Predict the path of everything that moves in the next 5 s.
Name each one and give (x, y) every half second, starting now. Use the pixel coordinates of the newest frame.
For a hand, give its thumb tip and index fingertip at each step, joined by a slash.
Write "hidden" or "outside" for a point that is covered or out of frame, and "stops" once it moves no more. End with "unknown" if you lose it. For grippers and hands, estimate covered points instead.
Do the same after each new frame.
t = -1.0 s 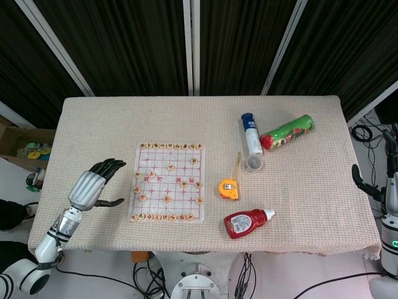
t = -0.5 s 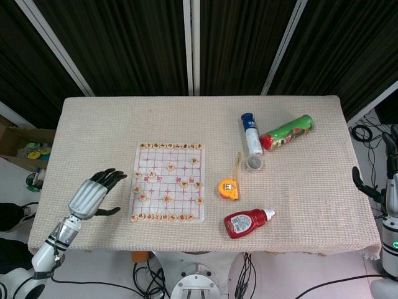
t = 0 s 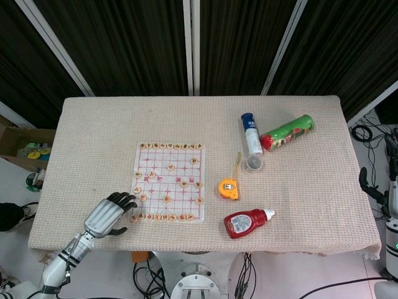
left robot hand: (127, 229)/(137, 206) (129, 225)/(136, 209) (132, 224)/(137, 212) (131, 222)/(135, 213) (131, 221)/(134, 213) (131, 219)/(135, 211) (134, 219)/(138, 211) (135, 218)/(139, 211) (135, 218)/(140, 211) (134, 217)/(143, 204) (108, 213)/(101, 178)
right robot hand: (364, 168)/(386, 136) (366, 169)/(384, 139) (366, 172)/(380, 141) (370, 172)/(381, 142) (371, 172)/(383, 142) (370, 172)/(383, 143) (371, 172)/(385, 142) (367, 173)/(382, 142) (364, 173)/(379, 142) (365, 173)/(381, 142) (356, 194)/(368, 162)

